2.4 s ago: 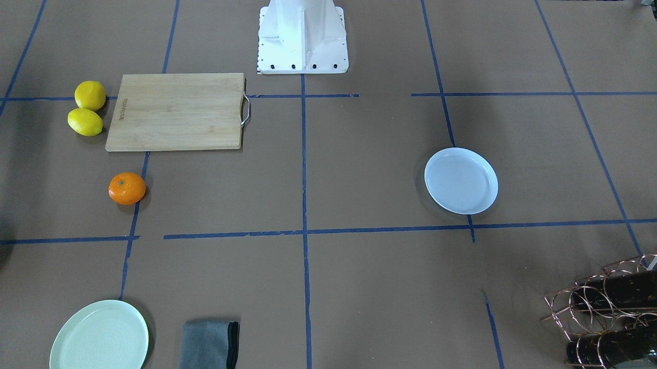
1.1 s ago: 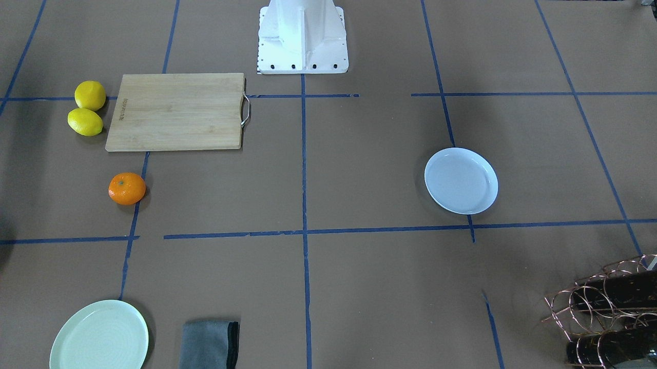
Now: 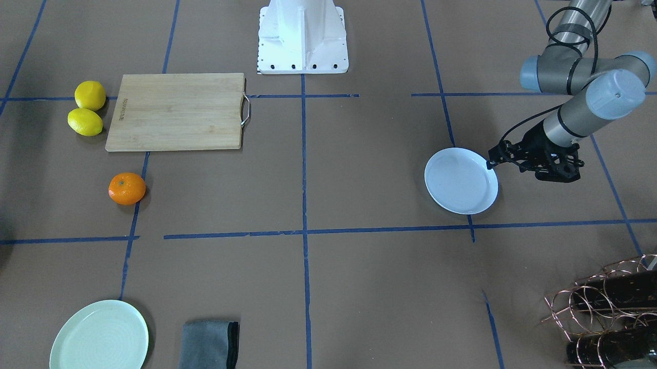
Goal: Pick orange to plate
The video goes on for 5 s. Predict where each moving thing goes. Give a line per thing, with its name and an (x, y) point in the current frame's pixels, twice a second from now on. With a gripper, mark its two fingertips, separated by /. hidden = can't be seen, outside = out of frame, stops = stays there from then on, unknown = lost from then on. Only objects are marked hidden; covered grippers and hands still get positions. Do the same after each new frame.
pale blue plate: (461, 180) (461, 180) (461, 180) (412, 183) (348, 185) (301, 188) stops
robot's left gripper: (518, 169)/(488, 166) (508, 178)/(482, 176) (491, 182)/(487, 181) (451, 184)/(450, 184) (365, 174)/(364, 174) (335, 181)/(334, 181) (338, 179)/(330, 180) (351, 171)/(332, 171) (355, 171)/(336, 171) stops
robot's right gripper: outside outside outside outside outside outside outside (49, 155)/(7, 165) (127, 168)/(88, 173) (137, 176)/(99, 180) (142, 183)/(104, 186)

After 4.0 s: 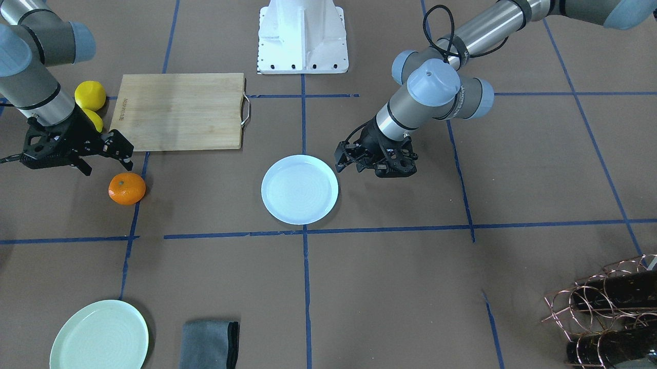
orange: (127, 189) (127, 189) (127, 189) (128, 189) (129, 191) (147, 191) (213, 189) (278, 186) (294, 186) stops
robot's left gripper: (355, 171)/(336, 171) (357, 170)/(338, 170) (359, 169)/(340, 169) (360, 168)/(340, 168) (360, 167)/(340, 167) (360, 167)/(339, 166) (359, 154)/(337, 152) (373, 143)/(349, 139) (377, 143)/(353, 139) stops
robot's right gripper: (129, 169)/(91, 173) (138, 177)/(100, 180) (142, 183)/(104, 186) (145, 187)/(107, 190) (146, 190)/(111, 192) (150, 192)/(118, 195) (256, 178)/(224, 181) (307, 186)/(276, 187) (311, 188)/(282, 189) (320, 186)/(285, 188) (307, 178)/(270, 181)

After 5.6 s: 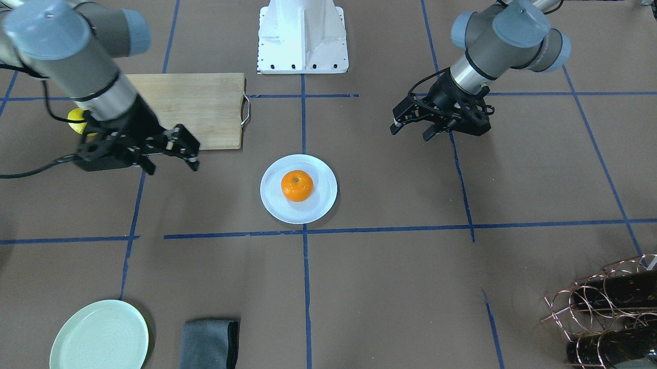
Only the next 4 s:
robot's left gripper: (419, 140)/(390, 134) (508, 152)/(476, 140) outside/(617, 136) outside outside outside stops
robot's right gripper: (196, 169)/(155, 172) (16, 176)/outside outside outside outside outside outside outside outside

